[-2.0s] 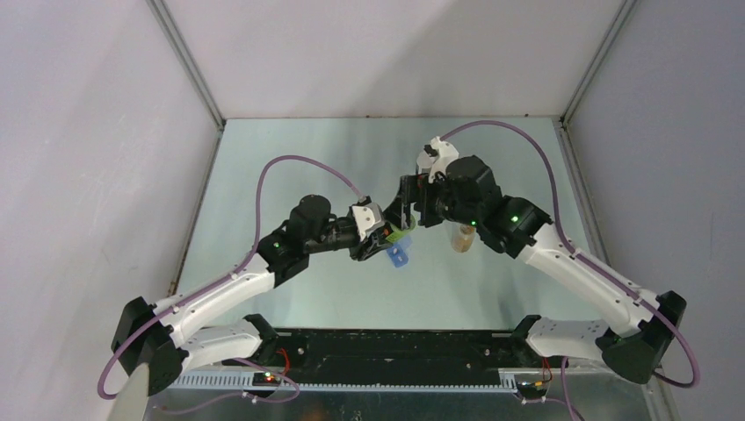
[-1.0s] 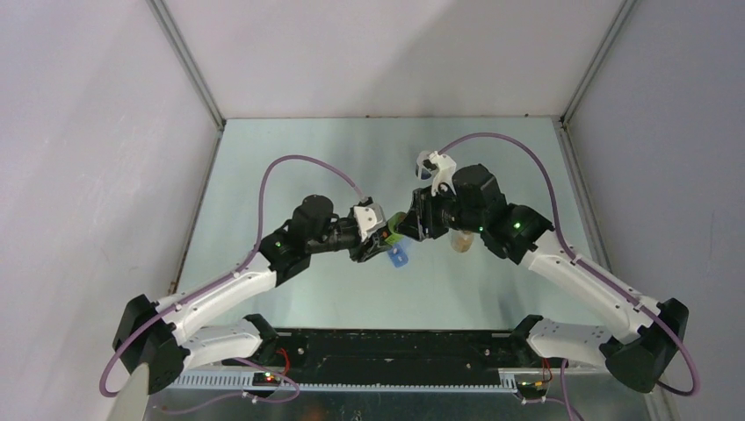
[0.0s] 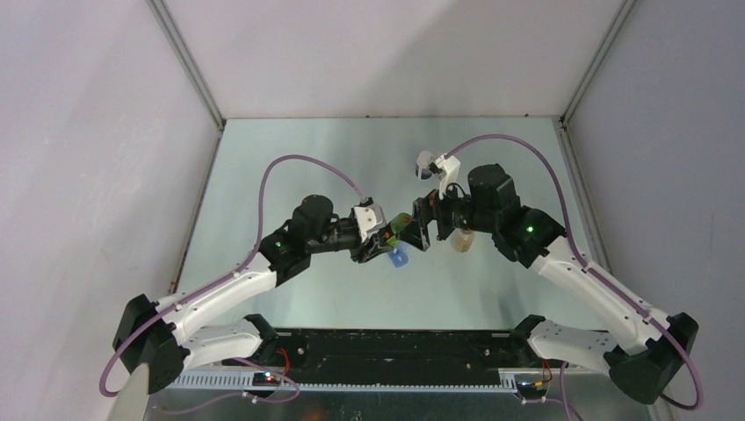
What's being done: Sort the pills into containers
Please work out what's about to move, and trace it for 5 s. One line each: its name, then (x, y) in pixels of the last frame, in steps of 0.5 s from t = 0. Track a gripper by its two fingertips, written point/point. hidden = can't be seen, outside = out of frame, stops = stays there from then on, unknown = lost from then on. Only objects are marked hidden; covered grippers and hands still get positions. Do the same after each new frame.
green pill bottle: (396, 229) (400, 240) (400, 241) (396, 234) (390, 222) (394, 209) (408, 203) (425, 203) (431, 203) stops
robot's left gripper: (388, 230)/(394, 247) (394, 239)/(397, 257) (395, 242)/(396, 260) (391, 234)/(395, 251) (387, 223)/(393, 239) (385, 215)/(394, 232) (343, 195)/(374, 208) (328, 209)/(358, 207) (343, 225)/(368, 219) stops
robot's right gripper: (396, 234)/(417, 215) (405, 250)/(417, 228) (405, 249)/(414, 231) (398, 238)/(409, 227) (390, 223)/(412, 216) (390, 221)/(404, 218) (427, 192)/(442, 191) (428, 206)/(437, 205) (423, 205)/(441, 203) (421, 195)/(444, 194) (418, 189)/(438, 188)

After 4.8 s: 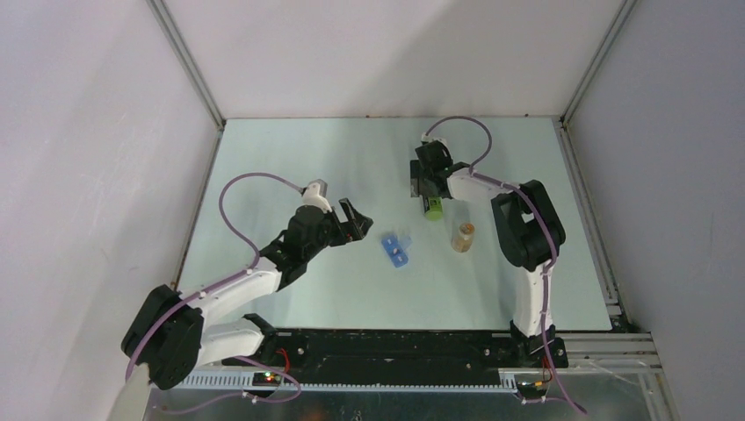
green pill bottle: (432, 204) (430, 201) (428, 195) (424, 191) (417, 194) (416, 201) (412, 206) (426, 204) (440, 204) stops
robot's left gripper: (345, 225)/(370, 220) (345, 225)/(370, 220) (356, 221)/(380, 219) (390, 196)/(410, 202) (412, 197)/(425, 200) (415, 202)/(423, 206) (410, 206)/(419, 214) (395, 195)/(415, 212) (364, 204)/(391, 212) (361, 211)/(388, 214) (371, 235)/(391, 232)
robot's right gripper: (418, 191)/(440, 190) (420, 185)/(435, 184) (423, 181)/(438, 181) (416, 167)/(431, 168) (411, 167)/(424, 169) (405, 178)/(427, 179) (405, 190)/(418, 189) (419, 187)/(434, 187) (443, 194)/(460, 194) (436, 196)/(456, 194) (435, 195)/(463, 193)

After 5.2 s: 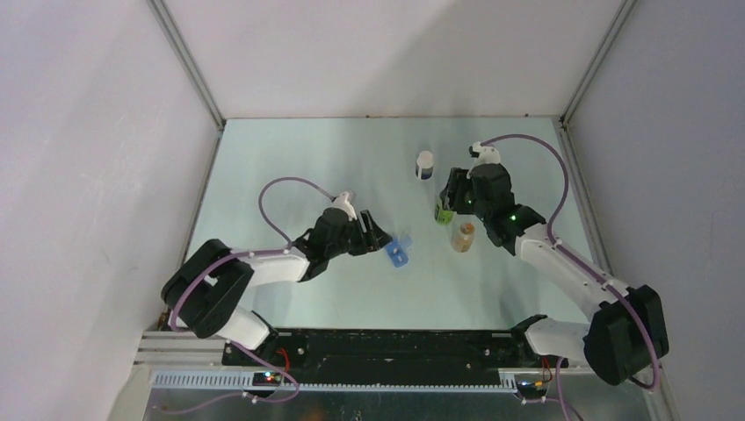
robot's right gripper: (442, 194)/(459, 195) (418, 219)/(431, 219) (417, 231)/(429, 231) (414, 235)/(425, 235) (410, 239)/(420, 240) (399, 246)/(409, 246) (396, 248)/(406, 247) (396, 247)/(406, 246) (393, 245)/(404, 245) (388, 245)/(400, 245) (385, 247)/(396, 247)

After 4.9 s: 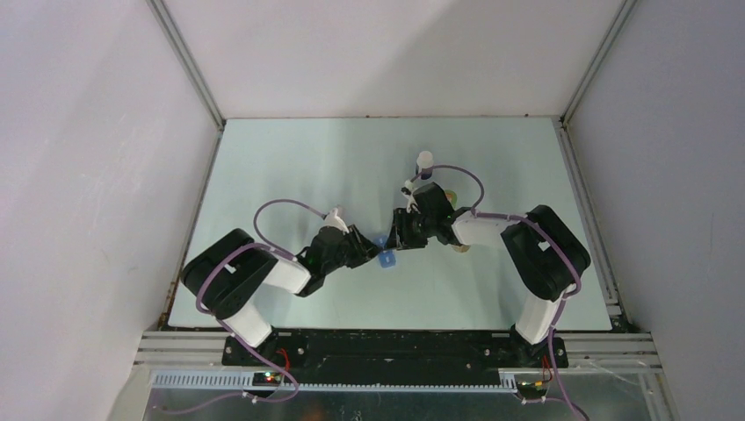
blue pill organizer: (385, 250) (385, 250) (386, 250) (388, 250) (390, 249) (391, 248) (391, 249) (392, 249) (389, 246) (384, 239) (379, 232)
robot's left gripper: (377, 250)/(382, 248) (379, 248)/(381, 247) (379, 248)/(380, 247) (382, 247)/(384, 246) (372, 249)/(381, 246) (349, 232)/(367, 226) (321, 237)/(348, 224) (320, 241)/(346, 229) (320, 242)/(346, 230) (337, 238)/(360, 230) (360, 231)/(376, 227)
robot's right gripper: (385, 247)/(396, 247) (385, 247)/(393, 246) (386, 245)/(393, 245) (390, 247)/(397, 246) (393, 244)/(405, 243) (377, 236)/(402, 231) (381, 240)/(399, 235) (382, 242)/(402, 237) (385, 241)/(398, 238) (372, 218)/(385, 217) (369, 218)/(382, 217)

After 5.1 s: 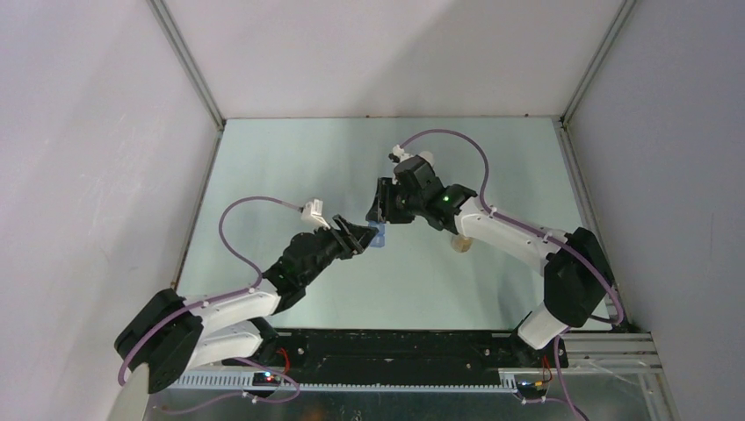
robot's left gripper: (363, 231)/(376, 228) (370, 227)/(373, 225) (372, 226)/(374, 225) (368, 224)/(371, 223) (370, 225)/(372, 224) (370, 227)/(373, 226) (370, 225)/(372, 224) (371, 222)/(373, 221) (371, 221)/(373, 220) (371, 219)/(373, 218) (363, 221)/(380, 214)
robot's right gripper: (369, 217)/(381, 217) (367, 217)/(379, 217) (370, 216)/(382, 216) (383, 217)/(401, 216) (369, 218)/(395, 215) (373, 214)/(395, 212) (393, 209)/(403, 209) (391, 215)/(407, 216) (389, 210)/(396, 212) (390, 209)/(390, 209) (396, 217)/(396, 217)

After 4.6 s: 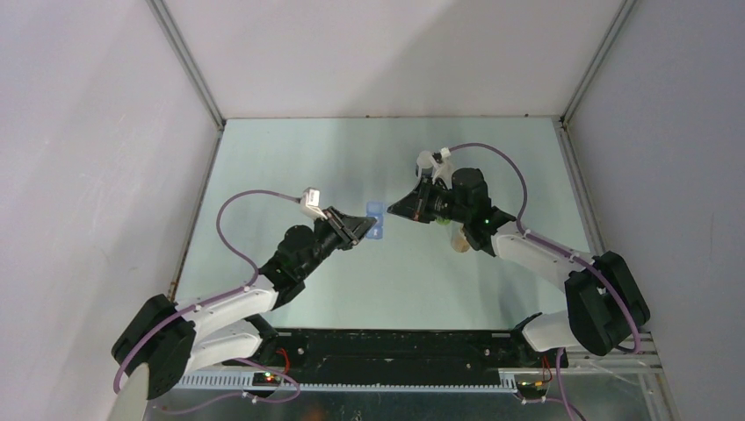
blue pill organizer: (375, 220) (389, 237) (397, 253) (400, 259) stops
white pill bottle with blue label: (425, 165) (425, 165) (425, 165) (425, 165) (425, 165) (425, 165) (425, 165) (425, 165) (415, 179) (404, 195) (395, 221)
robot's left gripper: (371, 219)/(374, 218) (358, 222)/(376, 215) (343, 227)/(365, 219) (335, 225)/(358, 217) (331, 226)/(355, 218) (329, 227)/(353, 218) (328, 224)/(351, 216) (328, 224)/(351, 216) (329, 224)/(353, 217) (353, 214)/(377, 219) (386, 224)/(399, 244)
robot's right gripper: (390, 208)/(390, 208) (400, 224)/(400, 224) (407, 248)/(409, 248) (403, 216)/(422, 216) (413, 167)/(442, 166) (416, 157)/(439, 156) (421, 159)/(435, 159) (420, 157)/(434, 157) (419, 160)/(431, 160) (409, 176)/(420, 176) (399, 214)/(407, 212)

